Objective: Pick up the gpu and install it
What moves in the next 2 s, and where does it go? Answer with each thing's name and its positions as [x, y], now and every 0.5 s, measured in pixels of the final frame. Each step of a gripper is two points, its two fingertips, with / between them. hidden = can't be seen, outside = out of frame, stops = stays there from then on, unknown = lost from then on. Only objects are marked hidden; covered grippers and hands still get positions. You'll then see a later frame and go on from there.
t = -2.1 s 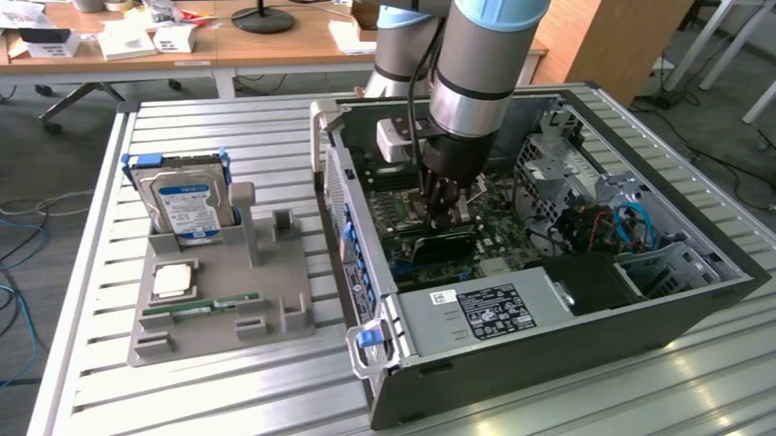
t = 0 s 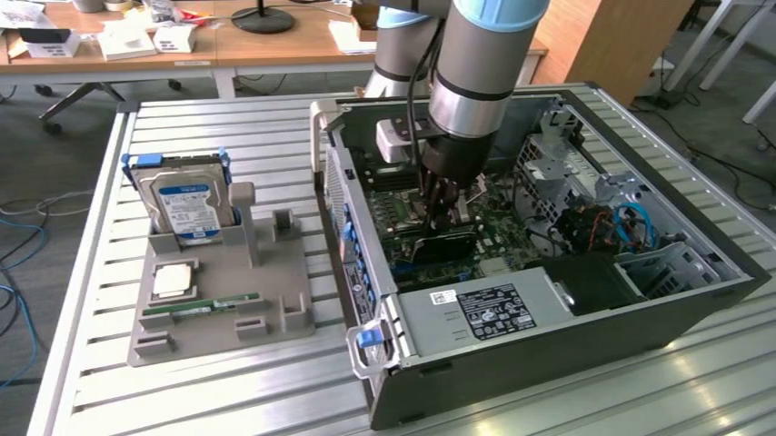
gripper: [429, 237]/[429, 238] [429, 237]/[429, 238] [430, 234]/[430, 234] [432, 228]/[432, 228] [434, 221]/[434, 221]

